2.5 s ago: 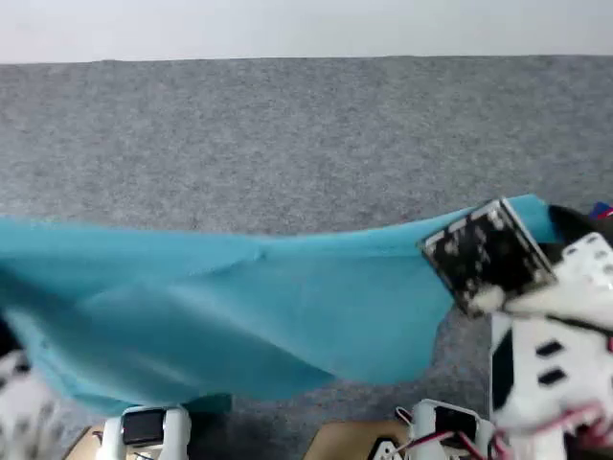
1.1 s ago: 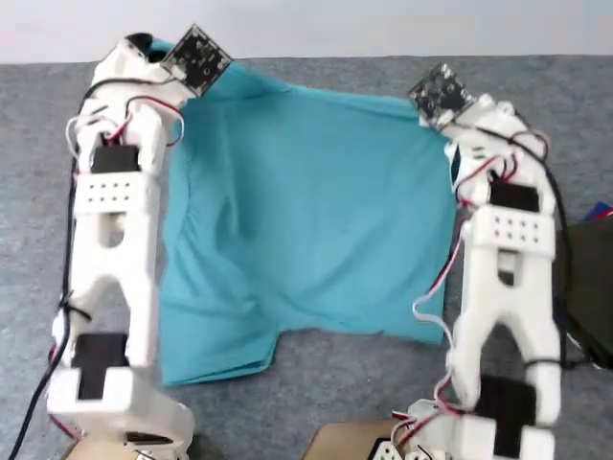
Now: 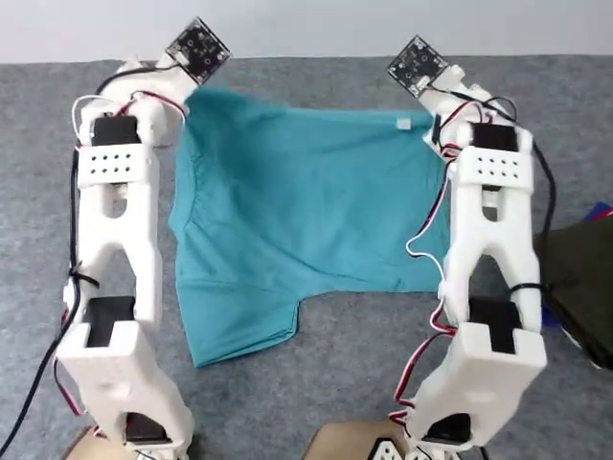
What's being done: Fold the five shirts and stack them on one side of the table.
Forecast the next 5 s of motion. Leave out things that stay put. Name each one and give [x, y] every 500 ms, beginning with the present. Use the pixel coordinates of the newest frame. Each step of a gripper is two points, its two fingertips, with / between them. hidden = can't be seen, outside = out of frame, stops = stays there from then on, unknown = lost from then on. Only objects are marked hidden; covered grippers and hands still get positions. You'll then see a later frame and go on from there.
teal printed T-shirt: [297, 213] [298, 230] [298, 247] [299, 258] stops
left gripper: [172, 98]/[180, 99] [181, 180]/[189, 181] [190, 262]/[197, 263] [194, 321]/[201, 322] [187, 341]/[198, 342] [171, 351]/[196, 355] [158, 310]/[189, 314] [164, 259]/[191, 266] [173, 248]/[196, 258] [174, 246]/[195, 255] [172, 237]/[193, 245]
right gripper: [446, 132]/[454, 129] [447, 175]/[455, 173] [448, 218]/[455, 216] [452, 246]/[459, 244] [458, 249]/[466, 246] [458, 249]/[470, 244] [466, 236]/[490, 225] [452, 232]/[483, 219] [434, 228]/[464, 217] [433, 216]/[463, 208] [436, 205]/[466, 200]

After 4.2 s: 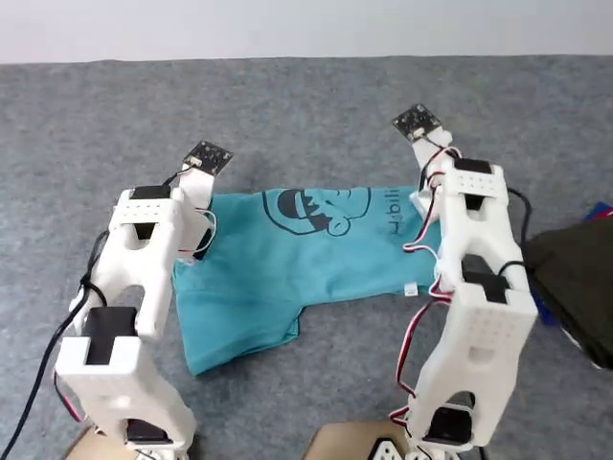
left gripper: [174, 251]/[196, 261] [173, 242]/[194, 251] [170, 238]/[190, 246] [166, 242]/[184, 249] [165, 245]/[183, 252] stops
right gripper: [431, 223]/[461, 213] [434, 212]/[464, 205] [436, 222]/[467, 218] [439, 270]/[470, 268] [441, 287]/[471, 284] [440, 279]/[469, 275] [447, 264]/[462, 261] [457, 234]/[465, 232] [461, 230]/[469, 227] [460, 248]/[468, 246] [430, 278]/[440, 277]

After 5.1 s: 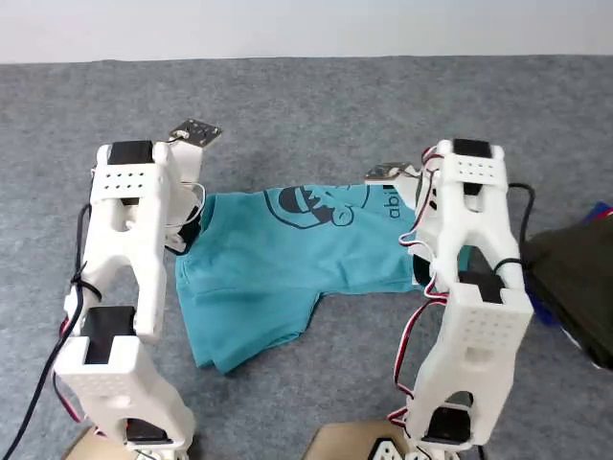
left gripper: [165, 247]/[183, 254] [198, 252]/[216, 258] [200, 316]/[211, 320] [193, 329]/[203, 333] [189, 332]/[198, 336] [184, 300]/[193, 304] [182, 276]/[192, 281] [130, 286]/[141, 288] [44, 305]/[57, 302] [13, 336]/[25, 335] [3, 356]/[13, 358]
right gripper: [421, 285]/[432, 284] [437, 257]/[447, 254] [441, 270]/[450, 267] [442, 272]/[451, 269] [433, 267]/[442, 264] [416, 279]/[425, 277] [411, 272]/[420, 269] [400, 265]/[410, 262] [379, 274]/[388, 270] [315, 311]/[318, 300] [262, 346]/[260, 327]

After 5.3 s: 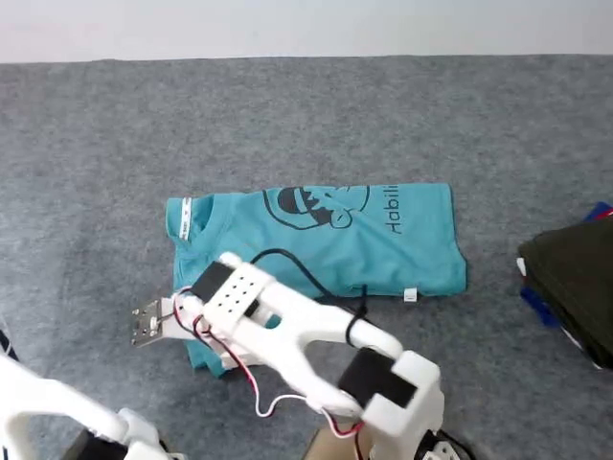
teal printed T-shirt: [301, 261] [301, 261] [306, 254] [315, 245] [319, 242] stops
right gripper: [251, 359]/[247, 335] [237, 349]/[234, 340] [235, 310]/[233, 302] [239, 269]/[240, 261] [262, 244]/[264, 236] [267, 243]/[271, 235] [241, 269]/[242, 260] [270, 240]/[273, 233] [274, 225]/[277, 217] [278, 210]/[282, 202] [254, 230]/[257, 223]

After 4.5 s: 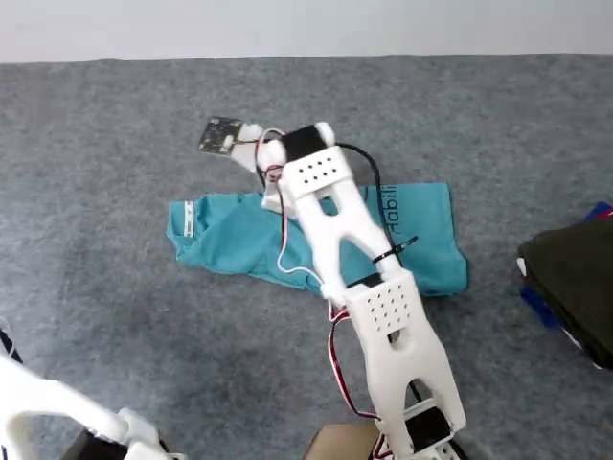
right gripper: [278, 210]/[282, 202] [254, 230]/[257, 223] [231, 251]/[232, 244] [234, 250]/[237, 242] [261, 236]/[265, 228] [246, 243]/[249, 236] [297, 247]/[303, 241] [348, 250]/[357, 246] [381, 266]/[392, 263] [386, 282]/[399, 279] [403, 277]/[426, 276]

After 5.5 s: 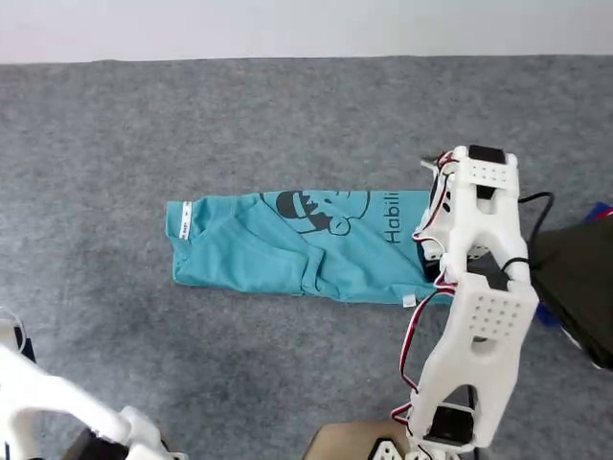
teal printed T-shirt: [318, 245] [318, 245] [318, 245] [320, 242] [322, 240] [343, 238] [334, 237] [306, 235] [278, 234] stops
left gripper: [23, 363]/[35, 363] [23, 363]/[35, 363] [23, 363]/[35, 363] [23, 363]/[35, 363] [23, 363]/[35, 363] [23, 363]/[35, 363] [23, 361]/[35, 361] [23, 358]/[35, 358] [23, 356]/[35, 355] [23, 356]/[35, 355] [35, 339]/[48, 337]
right gripper: [429, 280]/[466, 278] [425, 257]/[470, 255] [402, 241]/[443, 241] [409, 233]/[434, 233] [416, 224]/[424, 224] [425, 219]/[434, 218] [383, 220]/[391, 218] [306, 226]/[313, 222] [229, 232]/[235, 225] [225, 231]/[241, 213] [295, 202]/[315, 188]

